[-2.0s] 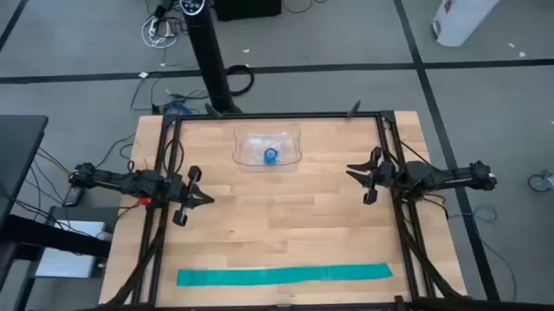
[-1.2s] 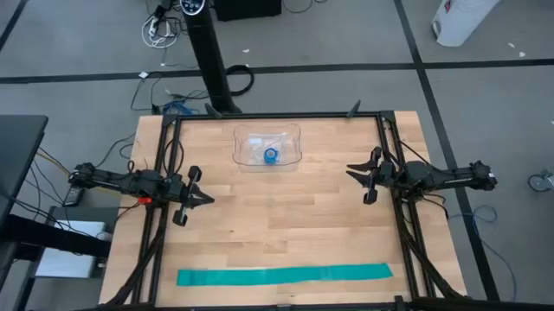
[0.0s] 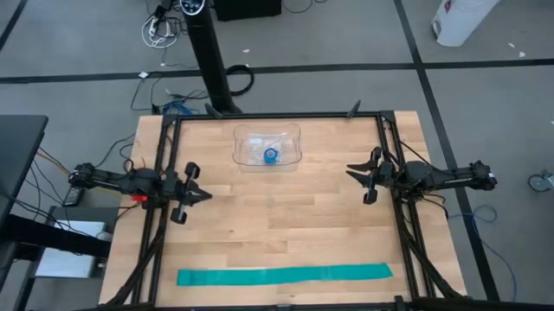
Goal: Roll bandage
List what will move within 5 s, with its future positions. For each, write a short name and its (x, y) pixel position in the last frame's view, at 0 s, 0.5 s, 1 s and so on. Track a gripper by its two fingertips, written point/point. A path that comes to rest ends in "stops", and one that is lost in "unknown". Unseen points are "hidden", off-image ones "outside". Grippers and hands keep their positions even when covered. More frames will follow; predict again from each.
robot's left gripper: (212, 197)/(212, 199) (212, 195)/(212, 197) (212, 188)/(212, 189) (220, 182)/(220, 183) (244, 187)/(244, 188) (239, 219)/(238, 221) (212, 252)/(212, 254) (196, 273)/(196, 274) (185, 280)/(185, 281) stops
robot's right gripper: (346, 171)/(347, 167) (346, 171)/(347, 167) (346, 171)/(347, 167) (349, 171)/(349, 166) (325, 178)/(325, 173) (296, 201)/(295, 196) (282, 217)/(281, 212) (279, 211)/(278, 206) stops

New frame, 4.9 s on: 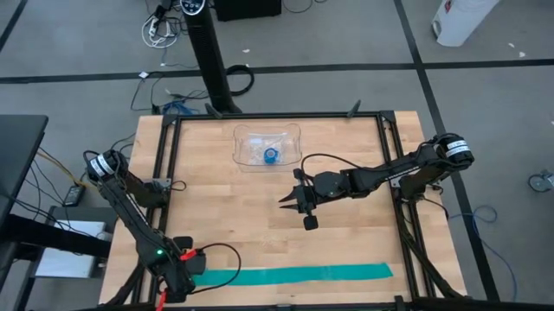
robot's left gripper: (186, 275)/(186, 276) (182, 284)/(182, 286) (187, 283)/(187, 285) (193, 278)/(193, 279) (201, 277)/(200, 279) (204, 274)/(204, 276) (188, 270)/(188, 272) (194, 271)/(194, 272) (188, 275)/(188, 277) (186, 274)/(186, 275) (192, 273)/(192, 274)

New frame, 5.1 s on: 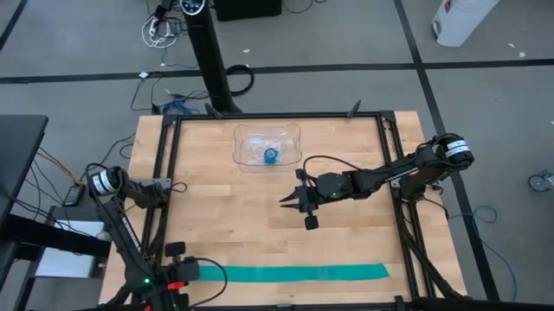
teal bandage: (285, 274) (285, 274) (287, 274) (291, 274) (293, 274) (293, 274) (293, 274) (295, 274) (298, 274) stops
robot's left gripper: (191, 272)/(191, 274) (191, 274)/(191, 276) (200, 272)/(200, 274) (215, 271)/(215, 272) (213, 268)/(212, 270) (204, 273)/(204, 274) (212, 274)/(212, 275) (224, 272)/(224, 273) (236, 275)/(236, 276) (218, 268)/(218, 270) (226, 271)/(226, 273)

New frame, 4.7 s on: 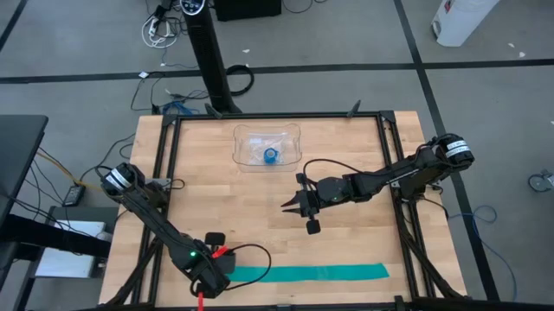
teal bandage: (299, 274) (303, 273) (304, 273) (302, 273) (302, 273) (303, 273) (304, 273) (305, 273) (305, 273) (308, 273) (312, 273)
robot's left gripper: (221, 266)/(220, 268) (232, 276)/(231, 278) (240, 274)/(239, 276) (219, 269)/(219, 271) (223, 275)/(222, 276) (236, 276)/(236, 278) (246, 268)/(246, 270) (228, 272)/(228, 274) (230, 277)/(229, 279) (240, 277)/(240, 279) (255, 273)/(255, 274)
robot's right gripper: (282, 211)/(282, 207) (283, 211)/(282, 207) (283, 209)/(282, 206) (284, 211)/(284, 207) (288, 225)/(287, 221) stops

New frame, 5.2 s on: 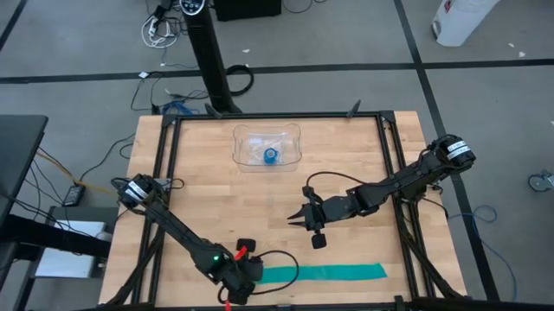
robot's left gripper: (256, 271)/(256, 273) (239, 278)/(239, 280) (242, 278)/(241, 280) (256, 272)/(256, 274) (276, 265)/(276, 266) (265, 265)/(265, 266) (264, 271)/(264, 272) (255, 278)/(254, 280) (253, 279)/(253, 280) (245, 286)/(245, 287) (234, 282)/(233, 283)
robot's right gripper: (289, 223)/(288, 220) (289, 222)/(288, 219) (289, 222)/(289, 219) (294, 225)/(294, 222) (303, 218)/(302, 215) (302, 219)/(302, 215) (309, 231)/(309, 228) (314, 264)/(312, 261) (301, 278)/(300, 275) (305, 273)/(304, 270) (306, 271)/(305, 268)

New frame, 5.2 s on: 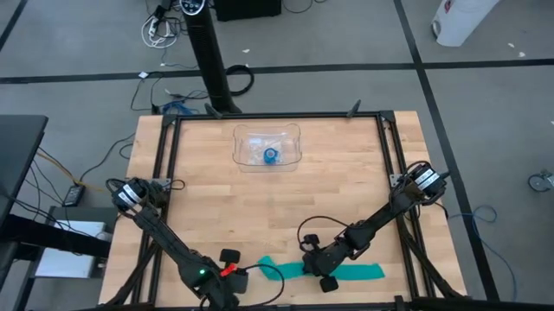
teal bandage: (319, 270) (324, 270) (323, 270) (322, 270) (325, 268) (329, 266) (333, 266) (330, 263) stops
robot's left gripper: (238, 283)/(237, 284) (265, 263)/(265, 265) (278, 261)/(278, 263) (266, 282)/(265, 284) (257, 279)/(257, 281) (279, 254)/(279, 256) (290, 242)/(290, 243) (273, 251)/(273, 253) (267, 258)/(267, 259) (267, 257)/(267, 258) (270, 248)/(271, 250)
robot's right gripper: (306, 271)/(305, 268) (306, 270)/(305, 267) (305, 268)/(304, 265) (306, 266)/(305, 263) (307, 266)/(306, 263) (311, 264)/(310, 261) (313, 265)/(312, 262) (322, 261)/(322, 258) (319, 258)/(319, 255) (318, 260)/(318, 257) (309, 250)/(309, 247)

